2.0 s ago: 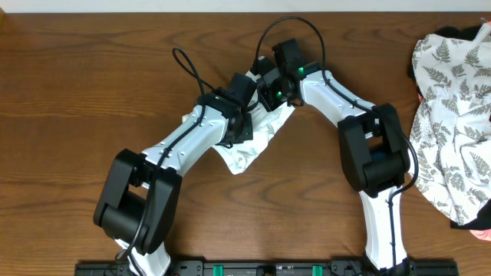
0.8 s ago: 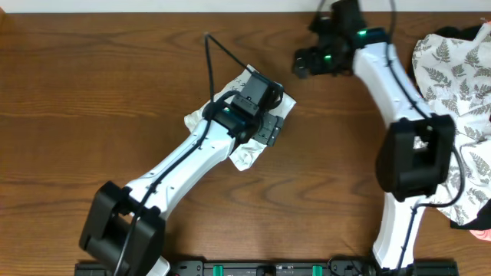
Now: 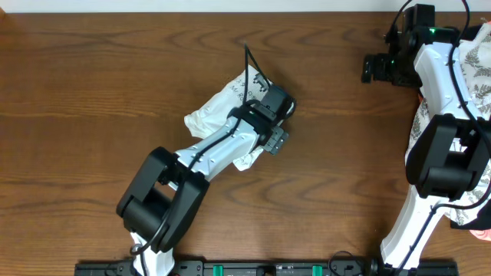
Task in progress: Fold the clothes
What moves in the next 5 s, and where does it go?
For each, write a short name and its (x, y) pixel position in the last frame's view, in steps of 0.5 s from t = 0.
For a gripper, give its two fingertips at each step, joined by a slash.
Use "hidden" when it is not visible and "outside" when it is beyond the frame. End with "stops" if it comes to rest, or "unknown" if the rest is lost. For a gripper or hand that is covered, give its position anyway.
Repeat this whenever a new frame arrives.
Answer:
white printed T-shirt: (241, 117) (240, 115) (238, 113) (235, 112) (228, 111) (219, 104) (197, 95) (175, 86) (139, 76) (104, 65) (129, 58)
robot's left gripper: (253, 121)/(277, 138) (253, 121)/(275, 136) (253, 116)/(267, 125) (256, 118)/(257, 119) (245, 114)/(246, 115) (230, 96)/(231, 97) (205, 91)/(206, 92) (179, 74)/(181, 74) (153, 68)/(154, 68) (94, 56)/(95, 55) (115, 52)/(116, 51)

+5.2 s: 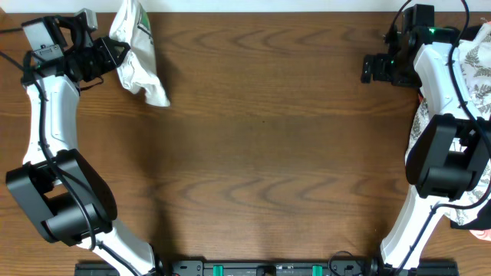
white printed T-shirt: (138, 55) (132, 66) (105, 77) (84, 88) (81, 85) (130, 48) (138, 54) (121, 66) (155, 44) (190, 33) (189, 30)
robot's left gripper: (124, 47)/(125, 47) (125, 63)/(125, 63) (88, 78)/(89, 78) (60, 93)/(62, 93) (55, 95)/(56, 95) (162, 14)/(164, 14) (124, 60)/(125, 60) (89, 73)/(90, 73) (135, 25)/(136, 24) (171, 9)/(171, 9) (170, 2)/(170, 2)

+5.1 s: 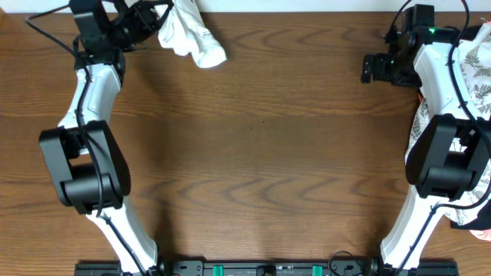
white printed T-shirt: (188, 29) (172, 49) (148, 53) (135, 47) (130, 44) (159, 57) (197, 82) (221, 90) (245, 99) (262, 105) (262, 105)
robot's left gripper: (168, 3)/(169, 2) (153, 33)/(153, 33) (131, 38)/(131, 37) (108, 22)/(108, 22) (99, 25)/(100, 24) (158, 37)/(160, 37) (209, 62)/(211, 62) (255, 96)/(256, 96) (282, 110)/(302, 126) (252, 76)/(275, 85) (239, 88)/(258, 94)

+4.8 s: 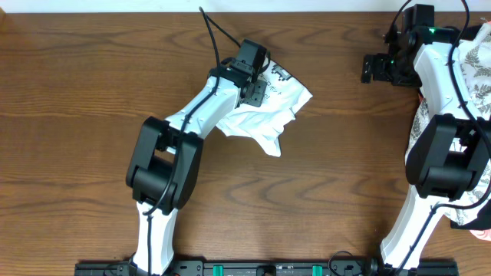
white printed T-shirt: (262, 105) (262, 105) (262, 105) (262, 105) (262, 105) (263, 106) (252, 98) (226, 89) (196, 84) (155, 87) (106, 94)
robot's left gripper: (241, 86)/(259, 92) (235, 71)/(261, 84) (216, 65)/(245, 81) (222, 84)/(248, 96) (230, 95)/(254, 108) (241, 108)/(243, 109) (241, 94)/(241, 95) (229, 78)/(229, 78) (184, 75)/(185, 75) (139, 79)/(140, 80) (83, 97)/(84, 97)

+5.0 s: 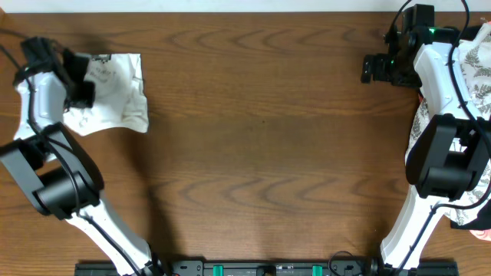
white printed T-shirt: (106, 94) (91, 97) (76, 100) (61, 103) stops
robot's left gripper: (83, 97)/(84, 97) (42, 110)/(42, 110) outside/(36, 109) outside/(17, 84) (33, 104)/(36, 103) (28, 110)/(38, 104) (43, 93)/(53, 86) (58, 118)/(82, 104) (52, 115)/(79, 107) (48, 110)/(73, 108) (57, 117)/(80, 116)

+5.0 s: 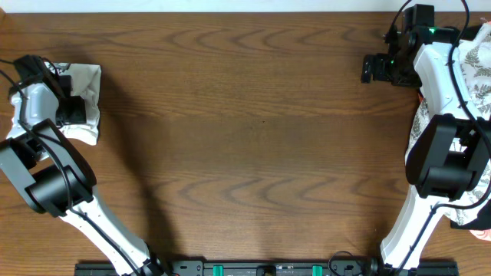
robot's left gripper: (57, 117)/(80, 116) (60, 111)/(68, 110) (48, 106)/(66, 105) (45, 119)/(68, 119) (52, 121)/(71, 121) (64, 124)/(66, 124) (63, 106)/(64, 106) (68, 110)/(70, 110) (72, 106)/(92, 108) (75, 85)/(76, 84) (91, 105)/(91, 105)

